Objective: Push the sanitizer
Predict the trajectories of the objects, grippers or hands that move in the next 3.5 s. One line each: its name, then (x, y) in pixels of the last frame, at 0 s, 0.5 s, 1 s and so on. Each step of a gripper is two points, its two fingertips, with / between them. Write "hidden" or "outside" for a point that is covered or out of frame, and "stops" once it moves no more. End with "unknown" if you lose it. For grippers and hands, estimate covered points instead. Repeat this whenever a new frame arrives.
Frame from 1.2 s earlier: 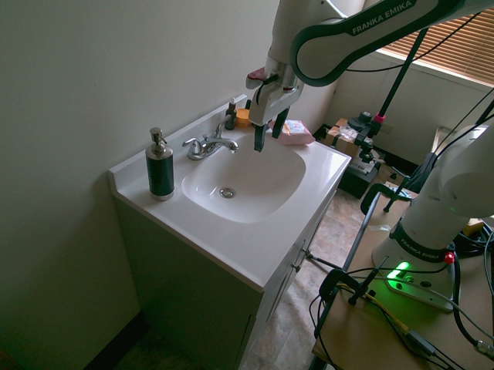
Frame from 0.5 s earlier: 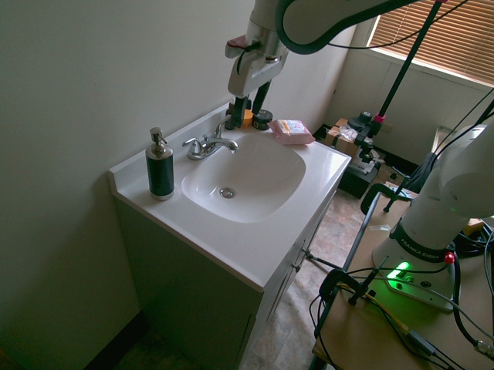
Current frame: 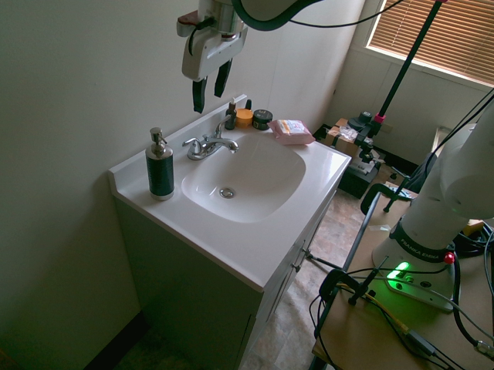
robot gripper: (198, 113)/(218, 96) (179, 116)/(193, 105) (159, 119)/(168, 114) (158, 129)/(162, 127) (159, 134)/(162, 131) (184, 130)/(188, 127) (217, 125)/(223, 121) (251, 120)/(258, 114)

